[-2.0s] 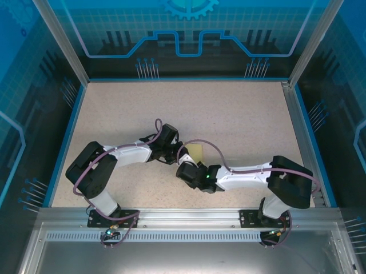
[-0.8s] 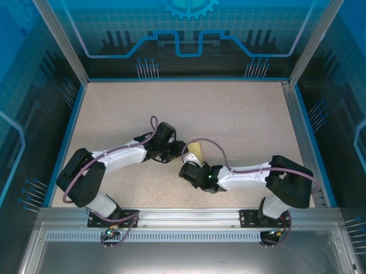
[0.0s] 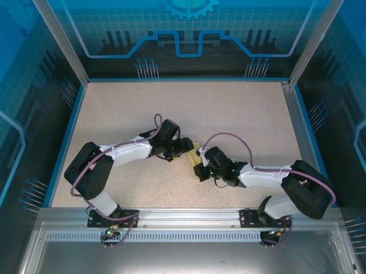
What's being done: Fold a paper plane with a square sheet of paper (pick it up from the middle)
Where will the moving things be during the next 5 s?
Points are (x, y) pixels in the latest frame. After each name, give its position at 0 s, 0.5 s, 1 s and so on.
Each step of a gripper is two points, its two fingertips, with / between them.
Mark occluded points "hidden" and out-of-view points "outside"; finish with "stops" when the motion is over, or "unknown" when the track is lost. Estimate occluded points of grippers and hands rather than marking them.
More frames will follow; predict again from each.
robot's left gripper: (179, 156)/(191, 149) (187, 153)/(191, 151) (189, 152)/(189, 151) (189, 152)/(189, 152) (188, 153)/(189, 153) (188, 152)/(189, 152) (181, 152)/(189, 148) (175, 150)/(185, 145) (187, 151)/(195, 148) (192, 152)/(199, 148) (194, 152)/(201, 149)

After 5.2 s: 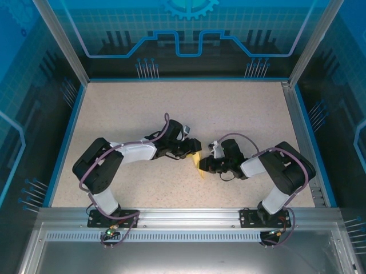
robot's right gripper: (197, 166)/(198, 166) (197, 166)/(199, 167) (200, 167)/(200, 167) (200, 166)/(200, 166) (199, 166)/(199, 166) (200, 164)/(204, 165) (198, 164)/(204, 165) (199, 165)/(204, 166) (201, 165)/(204, 166) (202, 165)/(205, 165) (199, 162)/(200, 162)

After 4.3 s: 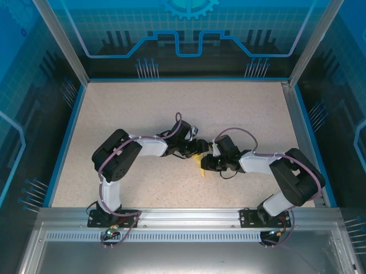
robot's right gripper: (202, 165)/(204, 166) (201, 161)/(202, 161) (198, 164)/(199, 165) (198, 164)/(200, 165) (199, 164)/(200, 165) (200, 168)/(201, 169) (201, 170)/(202, 171) (201, 172)/(203, 173) (204, 175)/(205, 175) (200, 169)/(202, 170) (201, 173)/(204, 174)

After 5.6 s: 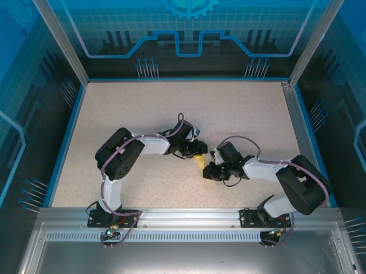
robot's left gripper: (201, 155)/(207, 153) (202, 155)/(207, 153) (202, 155)/(207, 152) (199, 146)/(207, 143) (194, 155)/(199, 153) (196, 155)/(201, 153) (196, 151)/(201, 149) (195, 147)/(200, 145) (191, 140)/(197, 138) (194, 136)/(200, 135) (199, 151)/(204, 150)
robot's right gripper: (203, 176)/(205, 177) (204, 172)/(206, 173) (200, 166)/(201, 166) (201, 167)/(202, 167) (202, 167)/(202, 167) (201, 167)/(202, 167) (202, 168)/(202, 168) (202, 168)/(203, 168) (202, 168)/(203, 168) (202, 171)/(203, 171) (203, 173)/(204, 173)

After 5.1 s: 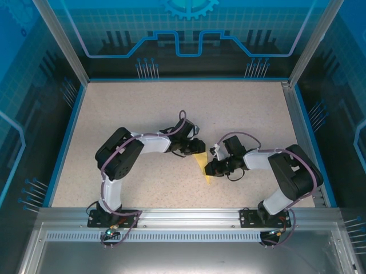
robot's left gripper: (199, 151)/(204, 150) (199, 151)/(204, 150) (198, 151)/(203, 150) (198, 151)/(203, 150) (198, 151)/(203, 150) (198, 151)/(203, 150) (198, 151)/(203, 150) (198, 151)/(203, 150) (195, 149)/(205, 148) (183, 149)/(196, 148) (190, 153)/(205, 150)
robot's right gripper: (204, 173)/(205, 174) (196, 163)/(198, 164) (197, 164)/(198, 164) (198, 167)/(200, 167) (200, 171)/(202, 172) (202, 175)/(204, 176) (203, 180)/(205, 180) (205, 182)/(207, 182) (219, 162)/(225, 164) (226, 158)/(235, 161) (221, 163)/(230, 164)

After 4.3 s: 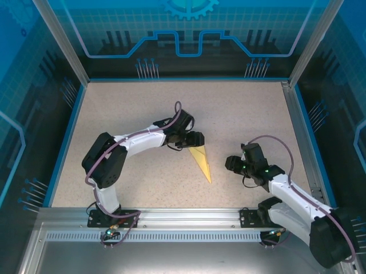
robot's left gripper: (190, 144)/(202, 143) (184, 155)/(199, 153) (190, 155)/(205, 152) (192, 156)/(204, 153) (194, 156)/(201, 155) (192, 157)/(192, 157) (190, 157)/(191, 157) (191, 157)/(191, 157) (190, 158)/(190, 158) (189, 158)/(190, 158) (175, 154)/(182, 152)
robot's right gripper: (228, 162)/(235, 164) (223, 165)/(232, 167) (221, 162)/(230, 164) (218, 162)/(229, 164) (217, 162)/(229, 165) (210, 161)/(221, 164) (199, 160)/(208, 162) (197, 164)/(204, 165) (195, 166)/(200, 166) (197, 167)/(200, 167) (199, 154)/(200, 154)

